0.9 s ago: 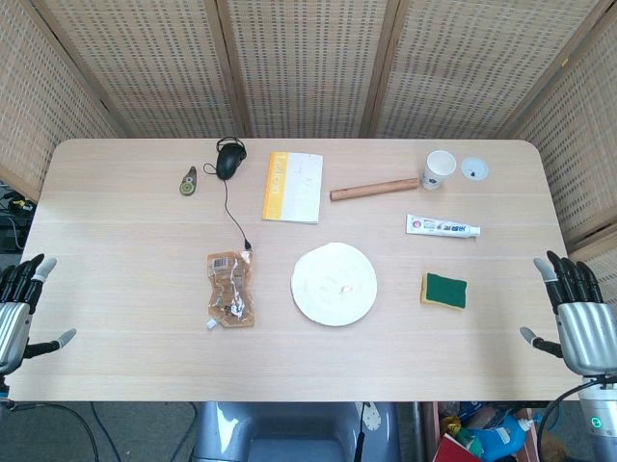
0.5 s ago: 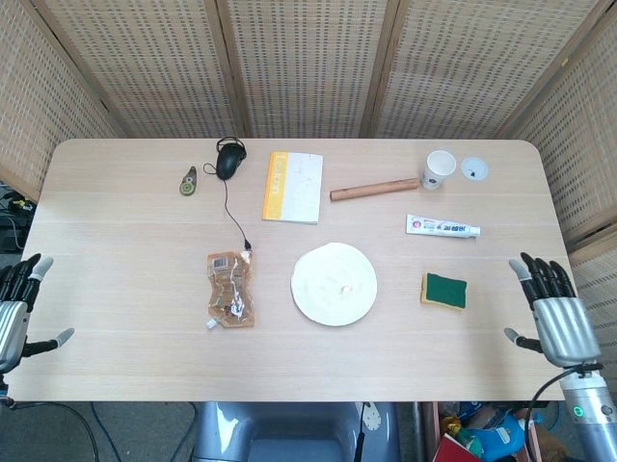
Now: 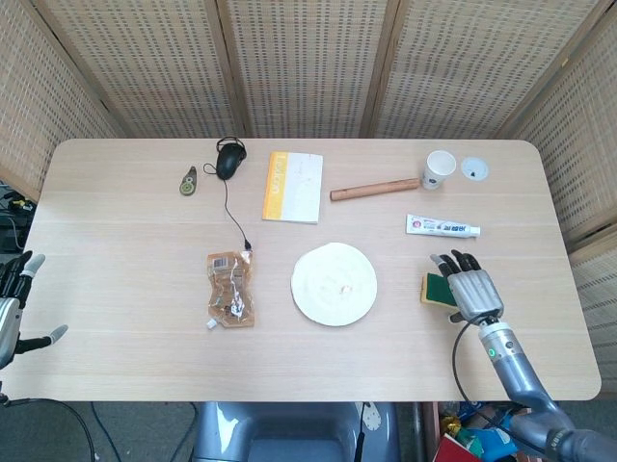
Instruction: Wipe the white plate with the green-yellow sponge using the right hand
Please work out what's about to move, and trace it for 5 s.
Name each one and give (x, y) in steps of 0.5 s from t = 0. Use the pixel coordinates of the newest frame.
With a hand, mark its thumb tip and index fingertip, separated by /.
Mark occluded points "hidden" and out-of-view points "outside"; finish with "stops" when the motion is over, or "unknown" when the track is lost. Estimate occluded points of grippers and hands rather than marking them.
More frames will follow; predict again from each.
green-yellow sponge: (443, 291) (443, 291) (438, 288) (408, 285) (358, 287) (329, 291) (329, 294) (330, 293) (329, 288) (336, 287) (345, 290)
right robot hand: (449, 317)/(432, 256) (437, 307)/(424, 260) (434, 304)/(424, 261) (407, 302)/(396, 261) (358, 303)/(344, 263) (330, 306)/(314, 268) (330, 308)/(314, 271) (333, 307)/(317, 270) (331, 302)/(315, 265) (337, 301)/(322, 265) (345, 302)/(332, 268)

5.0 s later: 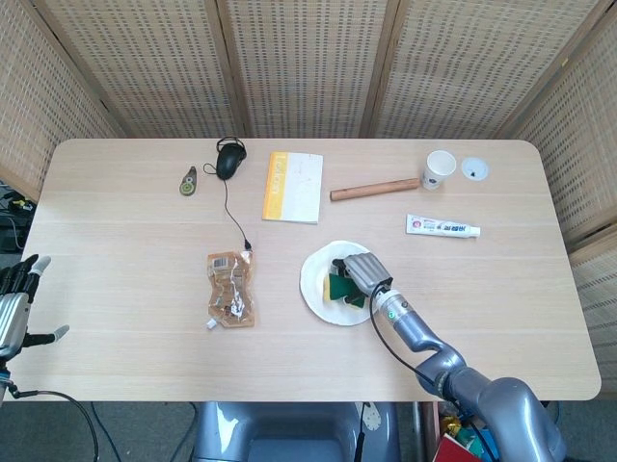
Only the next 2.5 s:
green-yellow sponge: (345, 290) (335, 283) (341, 284) (342, 283) (350, 273) (388, 250)
right robot hand: (345, 302)/(332, 268) (336, 295)/(321, 260) (340, 295)/(327, 262) (342, 295)/(329, 261) (350, 285)/(336, 251) (389, 265)/(374, 228)

